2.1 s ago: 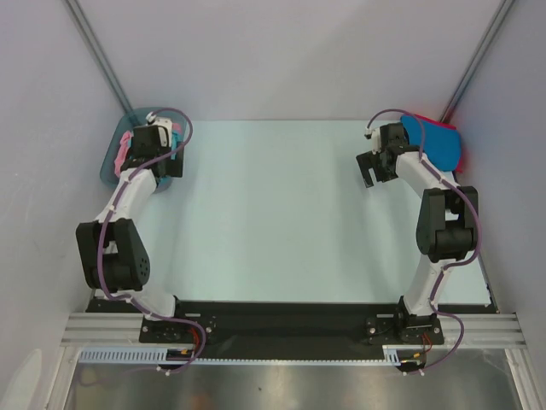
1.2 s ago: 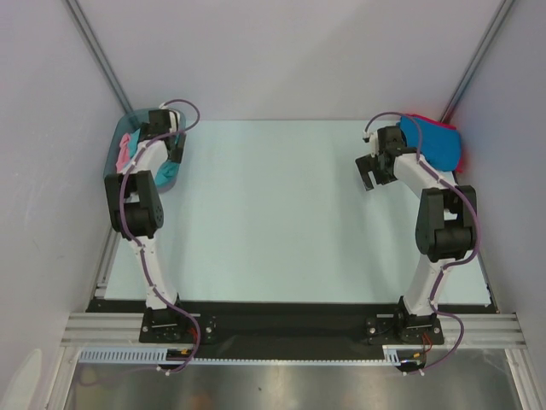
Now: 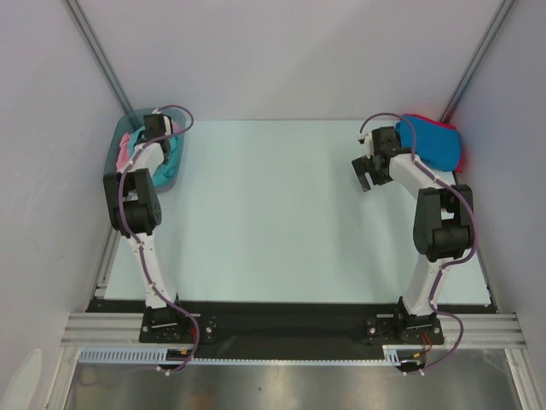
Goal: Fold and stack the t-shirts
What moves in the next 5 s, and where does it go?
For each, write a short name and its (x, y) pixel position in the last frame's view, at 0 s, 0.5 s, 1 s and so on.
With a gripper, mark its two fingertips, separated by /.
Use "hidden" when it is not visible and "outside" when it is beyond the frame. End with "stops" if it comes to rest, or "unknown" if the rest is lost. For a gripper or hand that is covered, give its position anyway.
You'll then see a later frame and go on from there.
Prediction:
teal t-shirt: (156, 156) (159, 147) (222, 173) (308, 224) (310, 225) (310, 225) (311, 224) (320, 219) (337, 211) (342, 207) (343, 206)
robot's left gripper: (148, 161)/(148, 161) (146, 113)/(146, 113) (243, 134)/(243, 134) (251, 141)/(268, 162) (237, 150)/(256, 168) (232, 153)/(252, 170) (233, 153)/(253, 170) (244, 156)/(261, 174) (247, 158)/(264, 177) (243, 164)/(259, 184) (243, 164)/(259, 183)
robot's right gripper: (368, 187)/(393, 177) (365, 188)/(390, 177) (357, 191)/(380, 179) (358, 189)/(382, 177) (349, 191)/(373, 180) (317, 210)/(334, 193) (329, 202)/(329, 202) (356, 164)/(356, 164) (369, 162)/(387, 147) (332, 203)/(347, 184) (328, 225)/(339, 208)

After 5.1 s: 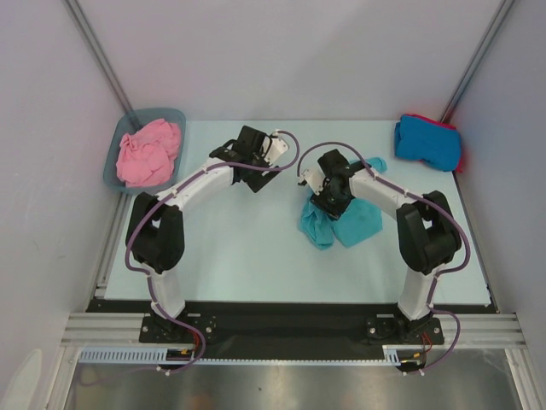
teal t-shirt: (343, 206) (343, 204) (343, 203) (344, 203) (341, 200) (345, 197) (351, 194) (357, 191) (360, 190) (361, 190) (348, 186)
robot's left gripper: (243, 164)/(259, 183) (244, 164)/(260, 183) (245, 164)/(261, 184) (245, 164)/(261, 184) (246, 165)/(261, 184) (269, 168)/(284, 187) (296, 183)/(307, 203) (307, 184)/(316, 203) (317, 200)/(326, 214) (326, 213)/(333, 226) (322, 208)/(322, 208)
robot's right gripper: (331, 219)/(337, 211) (346, 188)/(346, 188) (325, 215)/(335, 198) (329, 210)/(330, 208) (350, 164)/(350, 164) (386, 147)/(386, 147) (404, 148)/(404, 148) (382, 164)/(405, 149) (391, 154)/(417, 142) (389, 160)/(415, 148) (382, 162)/(408, 150)

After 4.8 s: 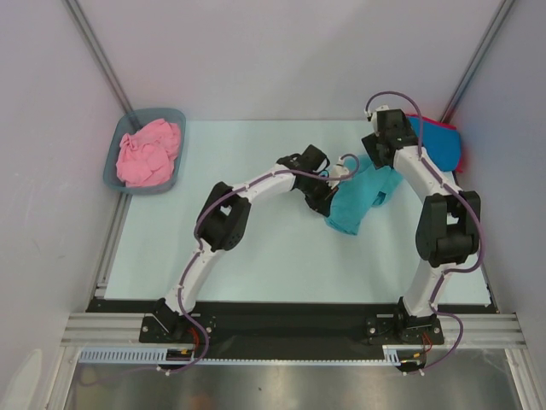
teal t-shirt: (361, 190) (333, 183) (310, 177) (307, 177) (307, 177) (307, 177) (307, 177) (307, 177) (306, 175) stops
robot's left gripper: (329, 215)/(329, 215) (271, 171)/(271, 171) (221, 151)/(221, 151) (215, 161)/(228, 177) (220, 168)/(231, 184) (225, 166)/(233, 182) (233, 174)/(233, 174) (233, 175)/(233, 175) (233, 174)/(233, 174) (231, 174)/(231, 174) (226, 170)/(226, 170)
robot's right gripper: (385, 160)/(411, 148) (376, 167)/(401, 154) (360, 180)/(381, 163) (354, 215)/(368, 193) (347, 215)/(359, 191) (345, 211)/(358, 188) (348, 202)/(350, 199) (340, 202)/(348, 186) (330, 215)/(336, 196) (327, 203)/(328, 201) (326, 190)/(326, 190)

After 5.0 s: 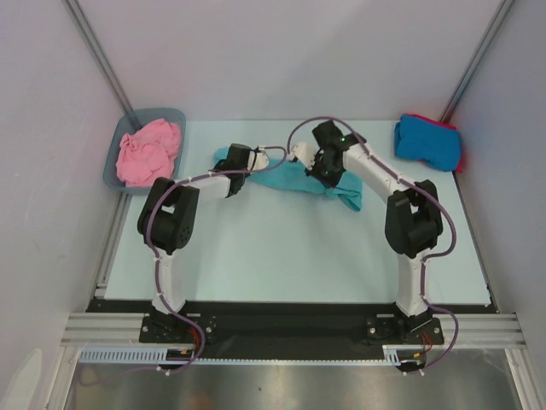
teal t-shirt: (301, 176) (308, 173) (311, 170) (311, 170) (311, 170) (311, 169) (307, 163) (305, 168) (286, 186) (287, 216) (290, 220)
robot's left gripper: (226, 170)/(226, 170) (231, 175)/(231, 175) (232, 173)/(232, 174) (246, 170)/(254, 181) (245, 178)/(247, 181) (245, 178)/(245, 178) (232, 122)/(232, 122) (227, 148)/(227, 148) (230, 171)/(230, 171) (229, 222)/(229, 222) (218, 201)/(218, 201)
robot's right gripper: (326, 187)/(326, 187) (351, 163)/(351, 163) (359, 145)/(359, 145) (360, 148)/(360, 147) (360, 147)/(360, 147) (361, 147)/(361, 147) (361, 150)/(361, 149) (364, 157)/(364, 157) (352, 166)/(352, 166) (330, 229)/(330, 229) (354, 211)/(354, 211)

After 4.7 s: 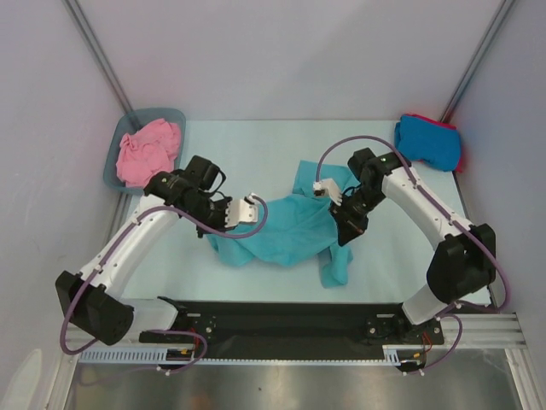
teal t-shirt: (292, 225) (289, 216) (286, 207) (289, 211) (293, 223) stops
robot's left gripper: (224, 233)/(224, 233) (215, 175)/(215, 175) (212, 163)/(212, 163) (233, 224)/(233, 224) (228, 249)/(226, 253) (224, 209)/(225, 219) (227, 196)/(229, 203) (229, 194)/(231, 201) (229, 205)/(231, 212) (223, 209)/(223, 211) (221, 208)/(221, 208)
robot's right gripper: (340, 243)/(340, 243) (356, 176)/(357, 176) (335, 194)/(335, 194) (334, 257)/(334, 257) (330, 275)/(330, 265) (328, 197)/(342, 178) (339, 175)/(359, 163) (341, 174)/(360, 162) (344, 176)/(362, 164) (346, 181)/(364, 169) (346, 181)/(360, 171)

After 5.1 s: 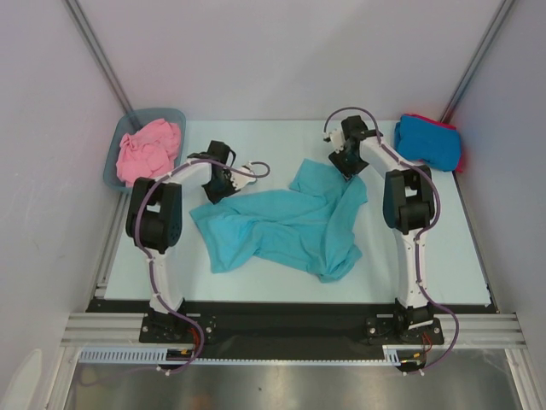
teal t-shirt: (288, 224) (282, 220) (298, 205) stops
robot's left gripper: (217, 202)/(217, 202) (211, 188)/(211, 188) (222, 179)/(222, 179) (222, 174)/(225, 182) (219, 179)/(222, 187) (220, 184)/(223, 192) (221, 182)/(224, 189) (224, 188)/(224, 188) stops
robot's right gripper: (347, 180)/(356, 173) (355, 173)/(355, 173) (378, 158)/(378, 158) (371, 169)/(392, 156) (354, 151)/(375, 141) (343, 154)/(363, 144) (344, 154)/(364, 143) (348, 152)/(358, 147) (349, 153)/(361, 148) (349, 156)/(356, 153) (354, 156)/(354, 156)

